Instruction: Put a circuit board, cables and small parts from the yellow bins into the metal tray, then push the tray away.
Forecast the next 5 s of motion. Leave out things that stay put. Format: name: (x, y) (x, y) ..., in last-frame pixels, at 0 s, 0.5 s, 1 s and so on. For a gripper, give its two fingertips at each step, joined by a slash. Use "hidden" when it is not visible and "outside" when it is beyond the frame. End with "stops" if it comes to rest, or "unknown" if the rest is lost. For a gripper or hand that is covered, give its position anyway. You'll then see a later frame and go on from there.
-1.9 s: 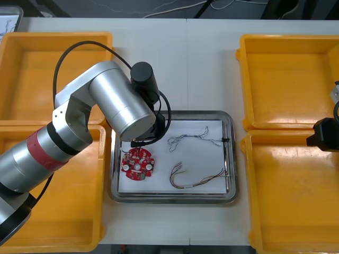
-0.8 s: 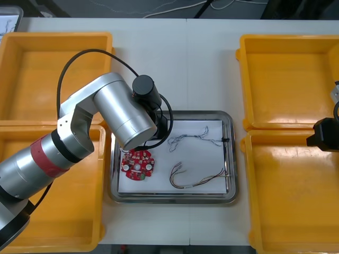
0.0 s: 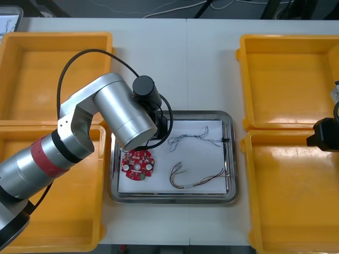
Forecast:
robot's left gripper: (158, 132)/(143, 133) (155, 134)/(139, 136) (142, 129)/(124, 132) (126, 111)/(107, 114) (99, 101)/(80, 101) (65, 107)/(46, 105) (39, 109)/(19, 104) (29, 110)/(8, 106) (27, 109)/(7, 105) (28, 110)/(7, 106) (28, 113)/(7, 109)
robot's right gripper: (308, 144)/(328, 145) (308, 144)/(328, 145) (308, 144)/(328, 145) (308, 144)/(328, 145) (308, 144)/(328, 145) (308, 144)/(328, 145) (308, 144)/(328, 145) (293, 152)/(312, 151) (247, 161)/(262, 152) (214, 176)/(226, 160) (201, 184)/(206, 165)

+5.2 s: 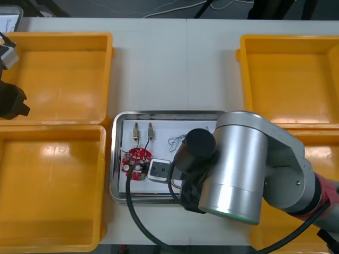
metal tray: (174, 157) (174, 157) (174, 157) (174, 157) (174, 157) (173, 155) (171, 145) (174, 133) (174, 116) (172, 99) (171, 84)
red circuit board: (138, 164) (138, 164) (138, 164) (138, 164) (138, 164) (137, 162) (135, 154) (138, 144) (141, 125) (140, 107) (140, 91)
thin grey cable: (195, 139) (195, 139) (195, 139) (195, 139) (195, 139) (194, 137) (190, 127) (193, 117) (195, 102) (194, 87) (193, 73)
multicoloured wire bundle: (195, 177) (195, 177) (195, 177) (195, 177) (195, 177) (194, 175) (193, 164) (196, 151) (196, 135) (194, 119) (192, 103)
small silver part with wire: (150, 133) (150, 133) (150, 133) (150, 133) (150, 133) (149, 132) (146, 124) (149, 114) (152, 98) (152, 82) (152, 67)
small brass part with wire: (136, 133) (136, 133) (136, 133) (136, 133) (136, 133) (135, 132) (132, 124) (134, 114) (138, 97) (138, 81) (138, 66)
robot's right gripper: (189, 195)/(193, 175) (177, 208)/(180, 187) (169, 219)/(169, 198) (165, 217)/(165, 197) (165, 213)/(165, 194) (166, 205)/(166, 199) (164, 191)/(163, 185) (168, 179)/(168, 173) (170, 160)/(170, 155) (163, 139)/(163, 135) (162, 123)/(163, 119)

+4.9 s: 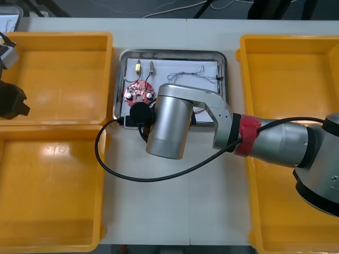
metal tray: (171, 87) (172, 74) (170, 66) (169, 59) (171, 53) stops
red circuit board: (139, 94) (141, 80) (138, 74) (138, 68) (141, 62) stops
thin grey cable: (193, 76) (194, 64) (190, 56) (188, 48) (189, 41) stops
multicoloured wire bundle: (192, 106) (193, 93) (190, 84) (189, 76) (190, 69) stops
small silver part with wire: (151, 69) (154, 57) (149, 51) (148, 45) (149, 39) stops
small brass part with wire: (138, 68) (140, 56) (136, 50) (135, 44) (136, 39) stops
robot's right gripper: (163, 126)/(163, 122) (163, 112)/(163, 108) (160, 104)/(160, 100) (162, 92)/(162, 89) (167, 86)/(167, 82) (168, 88)/(167, 79) (168, 96)/(167, 80) (165, 94)/(168, 76) (180, 103)/(191, 88) (191, 103)/(206, 90) (217, 108)/(234, 99)

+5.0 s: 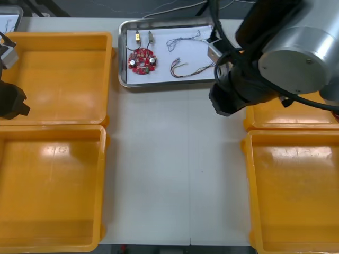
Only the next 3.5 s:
robot's right gripper: (214, 107)/(232, 98) (256, 118)/(275, 113) (287, 126)/(307, 125) (311, 142)/(333, 144) (313, 150)/(334, 151) (311, 152)/(332, 151) (308, 152)/(329, 152) (308, 152)/(329, 152)

